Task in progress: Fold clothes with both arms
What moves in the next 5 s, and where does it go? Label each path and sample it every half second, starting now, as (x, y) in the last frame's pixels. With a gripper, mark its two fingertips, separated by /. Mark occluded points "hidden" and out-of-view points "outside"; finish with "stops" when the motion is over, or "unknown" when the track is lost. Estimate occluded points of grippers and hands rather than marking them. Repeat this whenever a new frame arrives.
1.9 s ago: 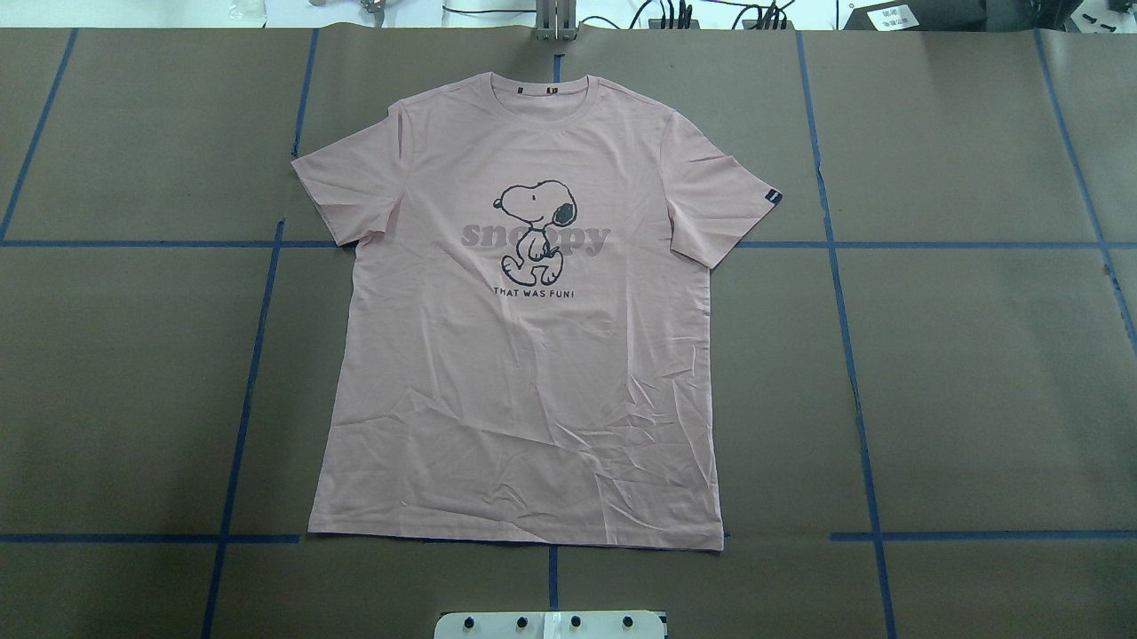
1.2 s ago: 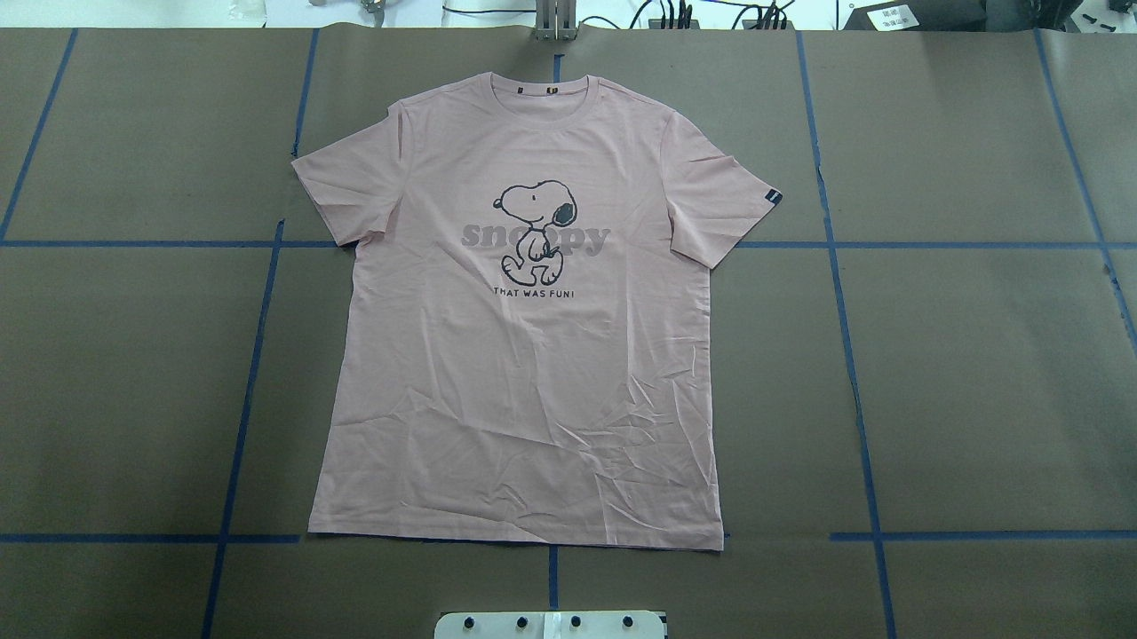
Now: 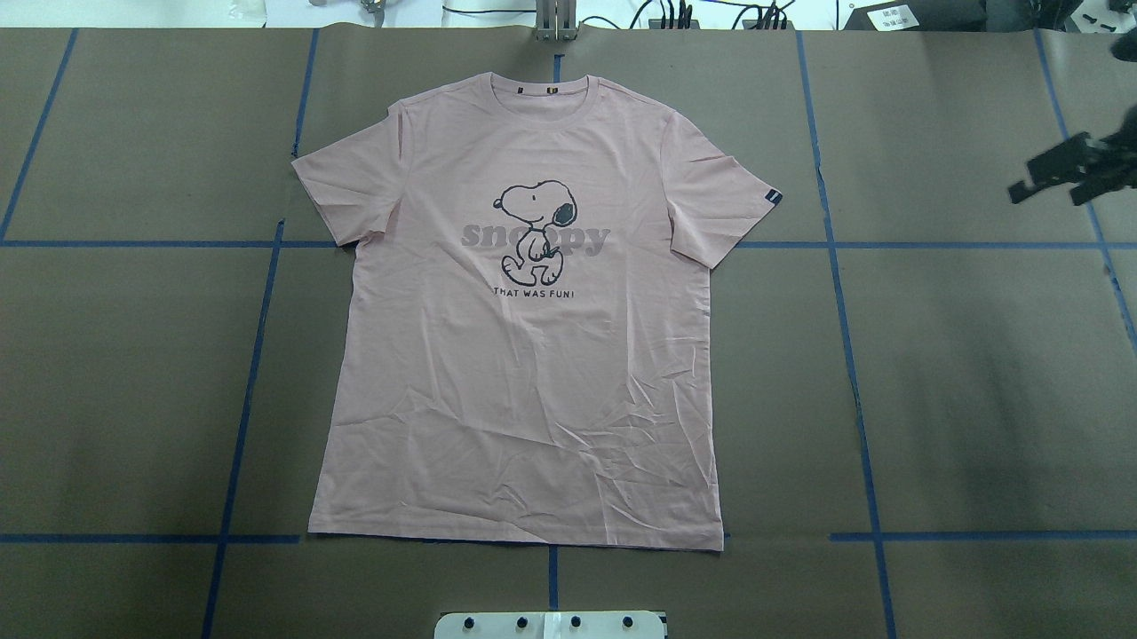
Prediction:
robot's right gripper: (899, 176)/(959, 184) (767, 167)/(818, 182) (753, 170)/(795, 182) (756, 183)/(793, 193) (762, 190)/(784, 196) (751, 181)/(752, 181) (690, 185)/(692, 185) (664, 181)/(666, 182) (664, 159)/(666, 160) (642, 143)/(676, 152) (634, 148)/(694, 166)

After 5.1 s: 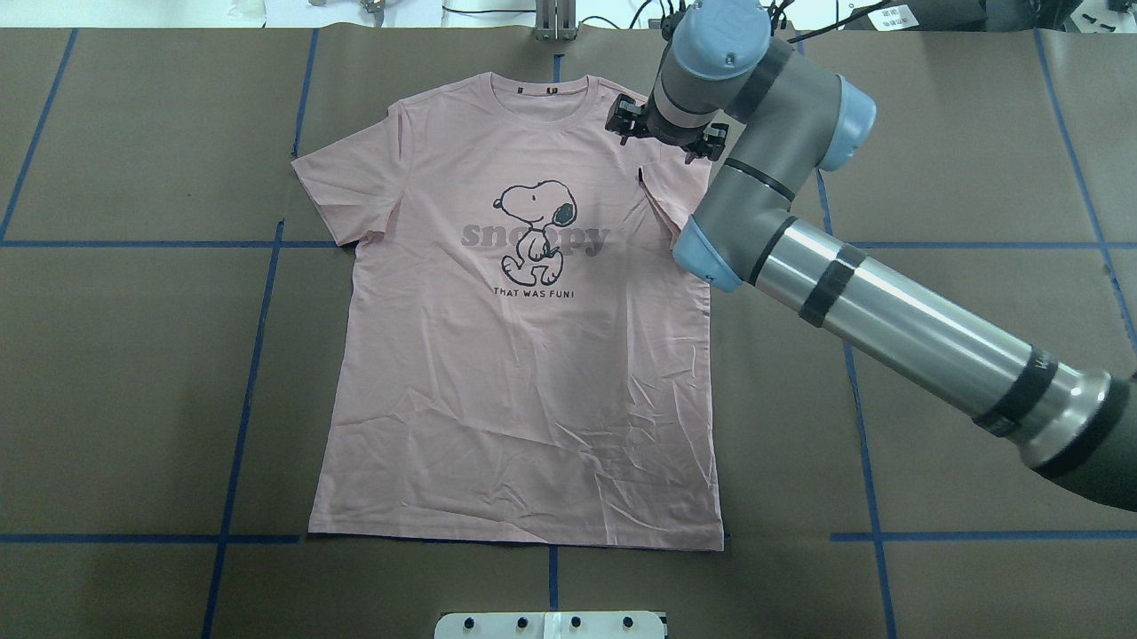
robot's left gripper: outside/(50, 172) (144, 143)/(204, 133) (256, 162)/(305, 161) (283, 171)/(314, 172) (292, 168)/(313, 169) (319, 153)/(320, 153) (392, 142)/(392, 142) (422, 130)/(423, 130) (419, 140)/(438, 138) (377, 183)/(414, 178) (338, 236)/(376, 229)
robot's right gripper: (647, 154)/(708, 173) (724, 177)/(785, 201) (759, 202)/(821, 225) (761, 203)/(823, 226) (763, 202)/(825, 225) (763, 203)/(825, 226) (760, 207)/(822, 230) (761, 211)/(821, 233) (752, 203)/(811, 225) (701, 228)/(760, 258) (649, 377)/(713, 402)

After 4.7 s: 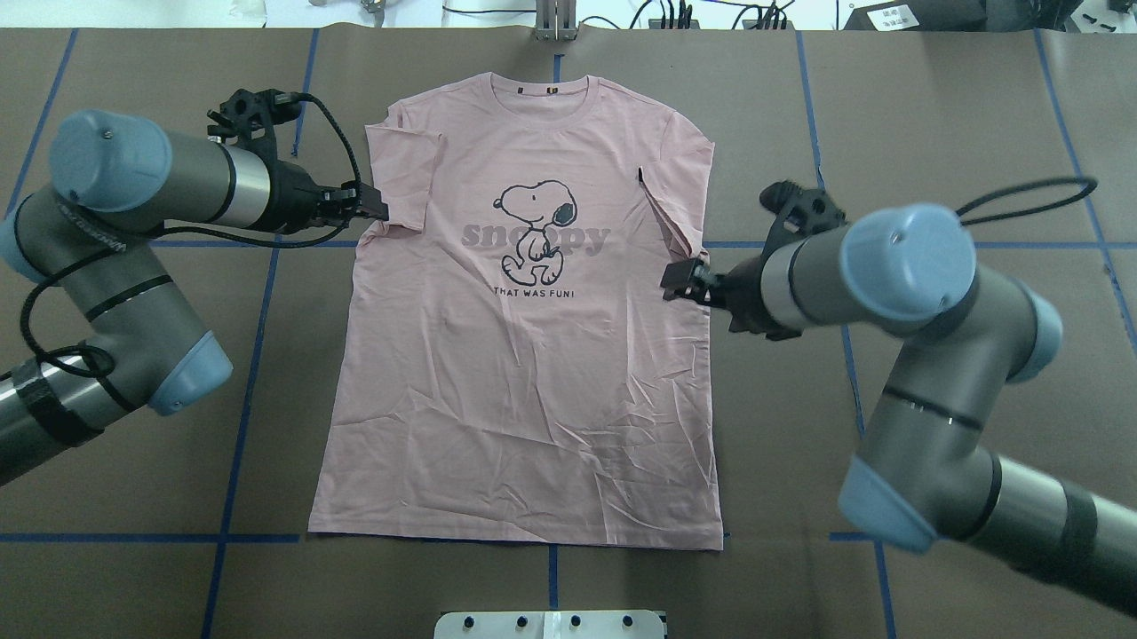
robot's left gripper: (352, 216)/(389, 210) (336, 239)/(375, 232) (333, 240)/(375, 232) (332, 241)/(375, 233) (330, 242)/(373, 234) (328, 243)/(372, 235) (328, 243)/(373, 235) (325, 300)/(371, 281) (330, 438)/(377, 411) (327, 526)/(377, 498) (318, 552)/(365, 527)
robot's right gripper: (671, 290)/(731, 319) (652, 424)/(714, 450) (668, 480)/(719, 514) (680, 503)/(720, 530) (687, 511)/(727, 540) (692, 516)/(727, 543) (706, 536)/(708, 537) (714, 546)/(716, 547) (742, 546)/(743, 547) stops

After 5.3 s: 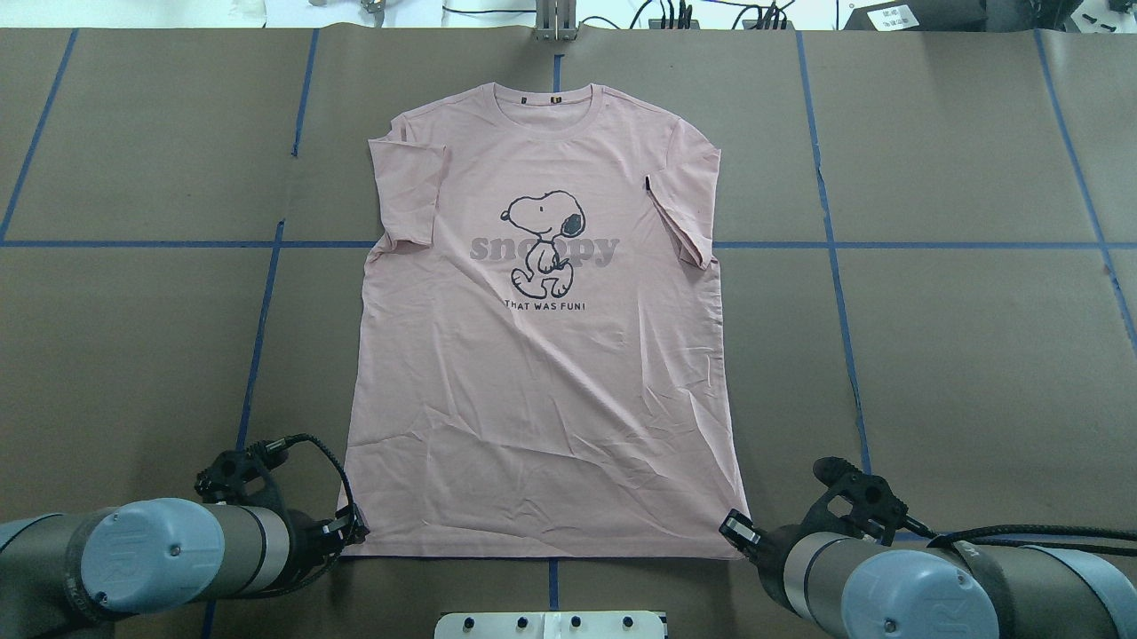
pink Snoopy T-shirt: (544, 328) (544, 328) (551, 345) (561, 372) (556, 304) (552, 266) (551, 250) (550, 244) stops
robot's left gripper: (319, 554)/(363, 530) (344, 543)/(345, 543) (362, 565)/(363, 564) (353, 583)/(355, 582) (378, 396)/(379, 395) (361, 230)/(362, 229) (372, 174)/(373, 173) (371, 174)/(372, 173) (375, 169)/(378, 168) (355, 193)/(387, 172) (339, 205)/(380, 174)
robot's right gripper: (745, 544)/(746, 544) (745, 543)/(746, 544) (763, 549)/(764, 550) (796, 528)/(797, 529) (735, 361)/(736, 362) (727, 223)/(728, 223) (713, 159)/(714, 159) (707, 155)/(708, 156) (690, 145)/(713, 158) (678, 157)/(731, 188) (700, 233)/(751, 269)

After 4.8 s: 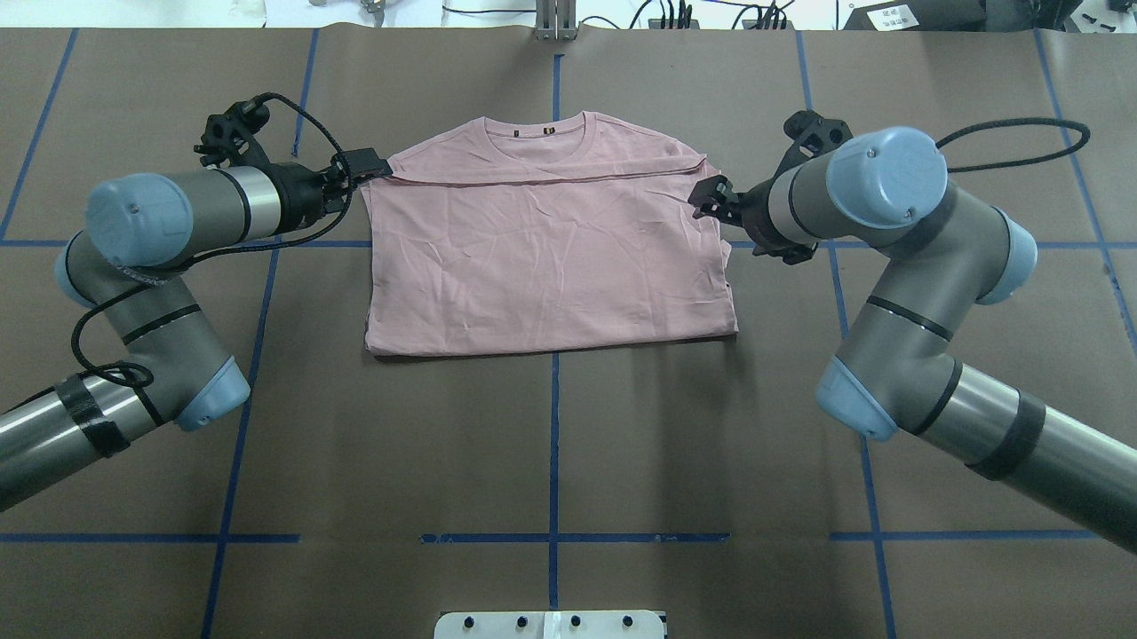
pink Snoopy T-shirt: (549, 240) (549, 240) (549, 240) (549, 240) (549, 240) (549, 240) (549, 240) (609, 314) (673, 454) stops
robot's left gripper: (345, 201)/(387, 170) (331, 208)/(373, 177) (334, 203)/(375, 171) (337, 203)/(377, 170) (340, 200)/(381, 167) (347, 195)/(387, 161) (349, 193)/(389, 158) (362, 197)/(403, 161) (381, 219)/(422, 177) (412, 340)/(462, 299) (410, 444)/(459, 409)
robot's right gripper: (698, 210)/(751, 243) (705, 271)/(740, 301) (714, 293)/(748, 323) (714, 306)/(748, 335) (720, 313)/(747, 336) (729, 324)/(729, 324) (747, 342)/(747, 342) (778, 537)/(779, 538) outside (727, 467)/(794, 519) (727, 341)/(794, 382)

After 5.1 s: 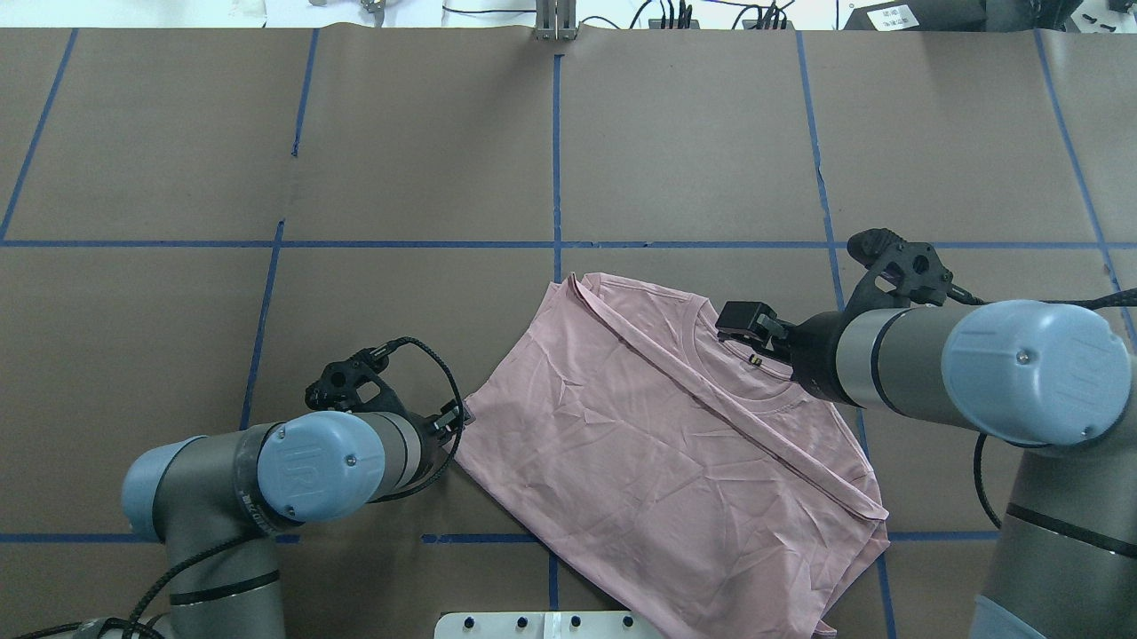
pink Snoopy T-shirt: (675, 458) (675, 458) (674, 457) (655, 444) (625, 419) (580, 374) (535, 329) stops
robot's left gripper: (413, 453)/(459, 421) (431, 454)/(458, 436) (441, 446)/(448, 442) (437, 425)/(437, 425) (412, 318)/(412, 318) (418, 164)/(418, 164) (396, 141)/(427, 125) (379, 161)/(410, 143) stops
robot's right gripper: (724, 331)/(791, 370) (707, 322)/(774, 359) (707, 321)/(773, 358) (708, 321)/(774, 358) (714, 324)/(780, 361) (707, 325)/(773, 362) (650, 329)/(715, 365) (603, 408)/(659, 443) (606, 438)/(652, 468) (611, 454)/(650, 479) (614, 459)/(649, 482)

